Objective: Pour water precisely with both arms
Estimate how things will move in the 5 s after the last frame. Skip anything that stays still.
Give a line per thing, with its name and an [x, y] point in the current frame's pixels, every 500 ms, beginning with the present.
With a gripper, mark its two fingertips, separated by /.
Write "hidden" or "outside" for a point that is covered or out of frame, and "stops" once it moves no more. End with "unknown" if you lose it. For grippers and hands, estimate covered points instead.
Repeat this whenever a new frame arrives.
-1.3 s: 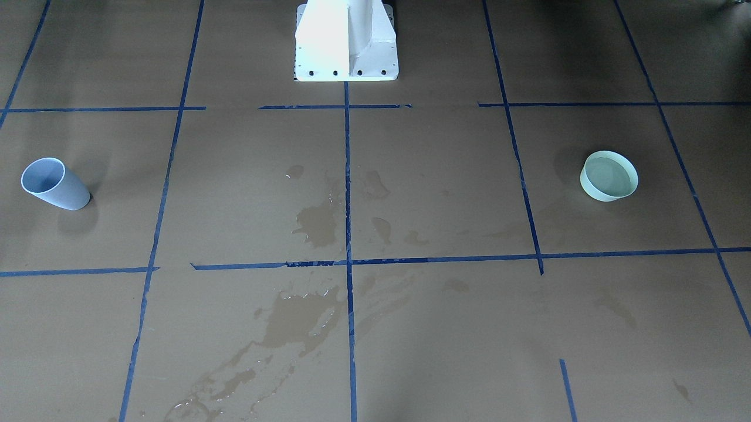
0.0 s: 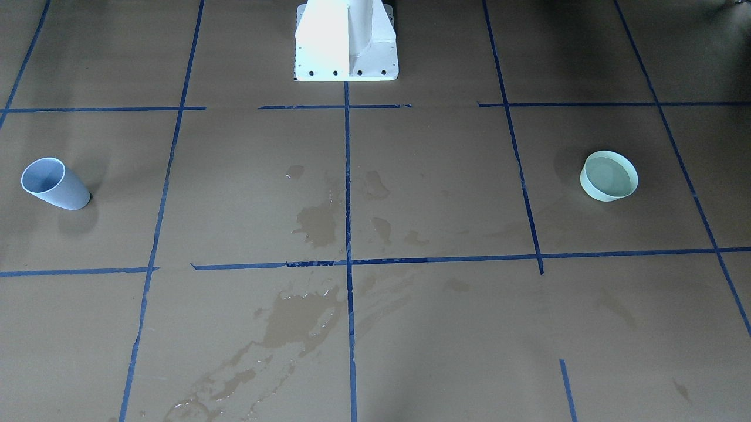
pale green bowl: [609, 176] [609, 176] [609, 176] [609, 176] [609, 176] [609, 176] [609, 177] [610, 178] [604, 180] [580, 186] [518, 185]
robot's left gripper: outside outside outside outside/[740, 124] [710, 160]/[672, 153] [668, 174]/[633, 170] [647, 178]/[621, 175] [638, 181]/[625, 179] [629, 183]/[628, 183] [608, 192]/[607, 192] [534, 189]/[533, 188]

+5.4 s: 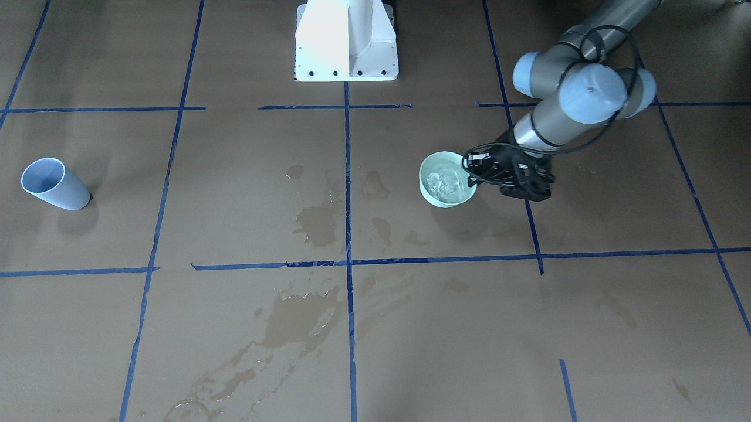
pale green bowl: [447, 179] [405, 179] [363, 178] [344, 182] [341, 187] stops
robot's left gripper: [471, 183]/[470, 183] [416, 177]/[415, 176] [377, 178]/[376, 178] [369, 185]/[368, 185] [367, 188]/[366, 188] [372, 190]/[370, 190] [389, 190]/[360, 187] [401, 176]/[363, 169] [424, 154]/[384, 146] [443, 149]/[404, 141] [446, 154]/[407, 147]
robot's right gripper: outside outside outside outside outside outside outside outside [22, 130]/outside [52, 128]/[8, 142] [79, 142]/[34, 150]

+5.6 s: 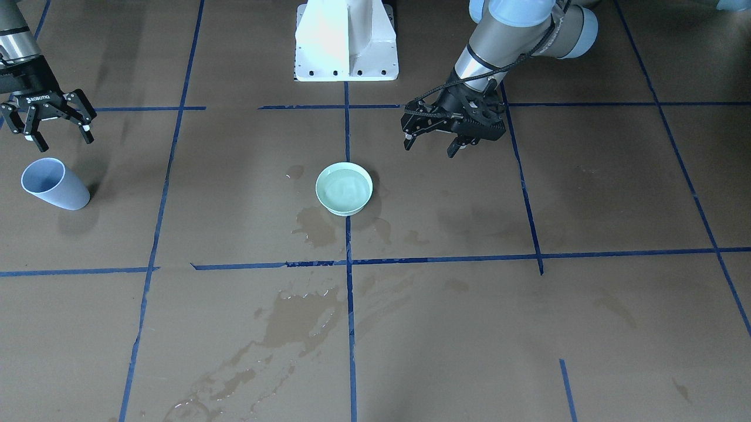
light blue cup: [55, 184] [55, 184] [55, 184] [55, 184] [56, 184] [56, 184] [56, 184] [56, 184] [55, 185] [59, 186] [74, 190]
robot's right gripper: [90, 145]/[47, 152] [77, 157]/[29, 160] [71, 160]/[24, 162] [76, 168]/[29, 170] [82, 178]/[35, 179] [86, 183]/[40, 184] [94, 183]/[47, 185] [93, 184]/[46, 186] [87, 187]/[39, 189] [84, 190]/[36, 192] [88, 193]/[41, 195]

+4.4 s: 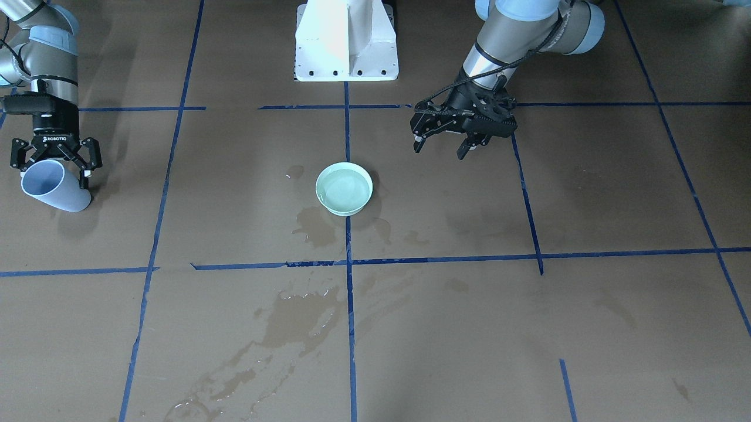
light blue cup: [55, 185] [71, 189] [86, 192] [102, 196] [158, 199] [217, 195] [263, 187] [277, 184] [291, 180] [295, 172] [298, 166]
robot's left gripper: [456, 157]/[416, 150] [456, 157]/[416, 150] [456, 156]/[416, 150] [456, 155]/[417, 149] [467, 154]/[428, 148] [471, 154]/[432, 149] stops
robot's right gripper: [84, 190]/[36, 191] [88, 192]/[40, 194] [87, 197]/[47, 199] [125, 204]/[84, 209] [182, 209]/[141, 216] [238, 209]/[198, 215] [284, 198]/[248, 203] [300, 198]/[266, 197] [304, 197]/[278, 191] [305, 189]/[289, 179] [302, 184]/[297, 172]

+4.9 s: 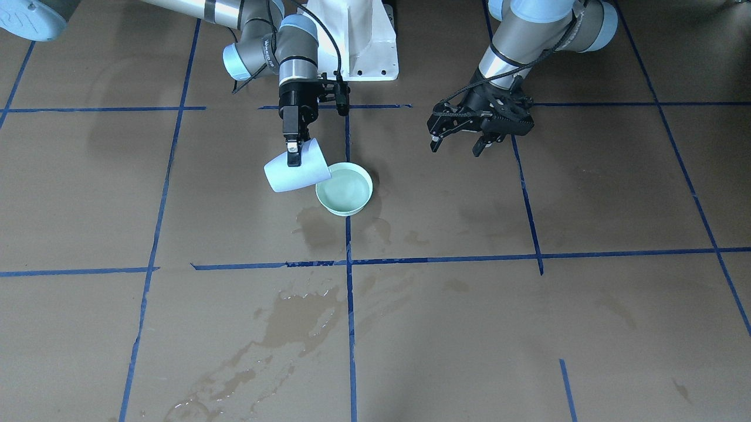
light blue cup: [298, 166] [300, 165] [302, 163] [304, 161] [305, 160] [292, 157] [259, 155] [193, 161] [121, 164] [48, 166] [44, 170]
robot's right gripper: [303, 185]/[295, 173] [300, 182]/[303, 170] [299, 182]/[308, 169] [299, 180]/[310, 168] [310, 179]/[305, 166] [313, 173]/[285, 164] [279, 173]/[240, 172] [185, 174]/[145, 178] [97, 169]/[59, 175] [69, 174]/[31, 178] [75, 181]/[37, 185]

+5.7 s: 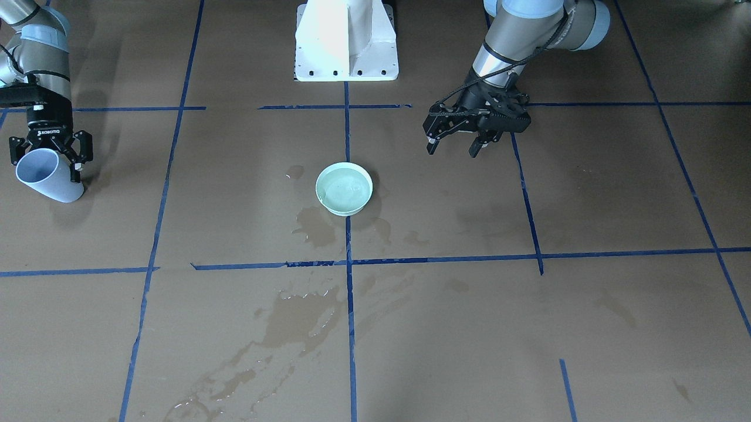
robot's left gripper: [469, 155]/[430, 152] [469, 155]/[430, 152] [468, 154]/[429, 150] [467, 153]/[428, 149] [464, 152]/[426, 149] [442, 149]/[404, 145] [417, 163]/[379, 163] [412, 166]/[373, 173] [387, 185]/[356, 193] [378, 185]/[361, 190] [373, 184]/[369, 185]
robot's right gripper: [75, 183]/[38, 187] [79, 180]/[33, 184] [74, 177]/[28, 182] [68, 168]/[21, 175] [50, 155]/[1, 162] [26, 162]/outside outside outside outside outside outside

